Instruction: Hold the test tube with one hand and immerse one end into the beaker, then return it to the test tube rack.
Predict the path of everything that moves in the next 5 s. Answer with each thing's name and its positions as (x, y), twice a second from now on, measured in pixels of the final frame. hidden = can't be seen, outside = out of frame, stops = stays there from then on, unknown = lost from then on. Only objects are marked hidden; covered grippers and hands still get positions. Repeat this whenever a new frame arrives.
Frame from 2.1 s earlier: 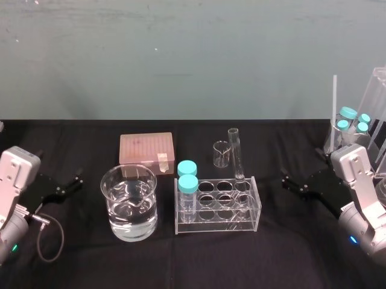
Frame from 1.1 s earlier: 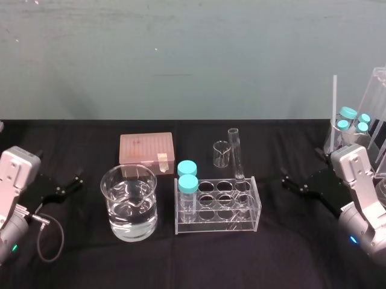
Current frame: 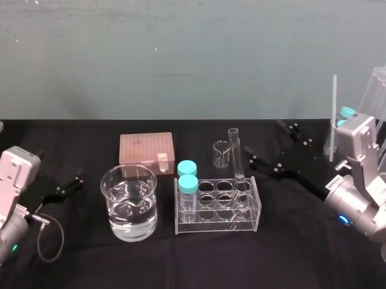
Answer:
glass test tube: (238, 172) (238, 172) (238, 172) (238, 172) (238, 172) (239, 171) (240, 170) (241, 169) (242, 167) (243, 160) (247, 147)
robot's right gripper: (265, 140) (246, 142) (237, 142) (233, 147) (232, 147) (232, 147) (232, 146) (232, 147) (233, 147) (234, 137) (239, 122)

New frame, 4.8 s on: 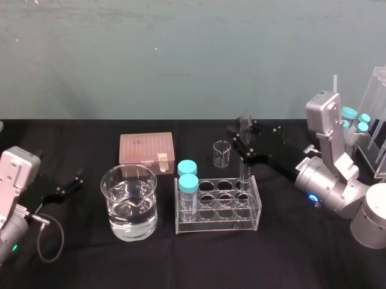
glass test tube: (245, 152) (250, 138) (254, 131) (260, 126) (263, 125) (259, 126) (251, 120) (238, 113) (221, 110) (201, 113) (182, 118)
robot's right gripper: (237, 128) (243, 114) (247, 108) (255, 102) (257, 101) (253, 103) (244, 97) (230, 90) (213, 87) (193, 86) (169, 89)

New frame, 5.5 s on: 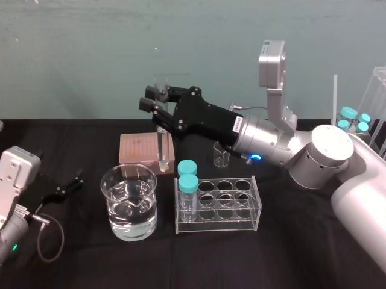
glass test tube: (162, 123) (145, 130) (134, 139) (132, 149) (131, 155) (130, 160) (129, 164) (130, 166) stops
robot's right gripper: (150, 99) (130, 108) (118, 118) (117, 130) (113, 138) (114, 143) (113, 145) (116, 149) stops

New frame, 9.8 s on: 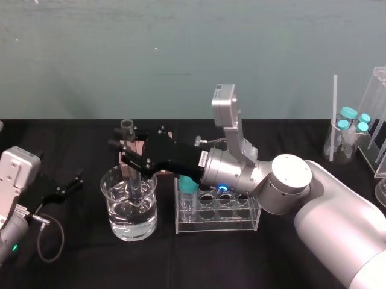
glass test tube: (132, 161) (145, 134) (182, 125) (218, 116) (238, 125) (240, 136) (241, 135) (245, 138) (249, 146) (246, 154) (243, 161)
robot's right gripper: (118, 140) (133, 110) (171, 77) (212, 81) (233, 101) (231, 114) (233, 109) (240, 114) (244, 122) (239, 131) (236, 138)

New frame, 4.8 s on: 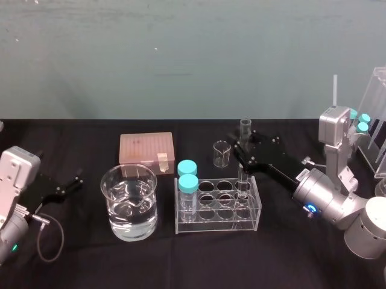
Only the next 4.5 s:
glass test tube: (244, 159) (243, 163) (241, 166) (240, 168) (239, 170) stops
robot's right gripper: (237, 136) (235, 141) (233, 144) (233, 144) (232, 143) (232, 143) (232, 140) (264, 90) (295, 118) (291, 146)

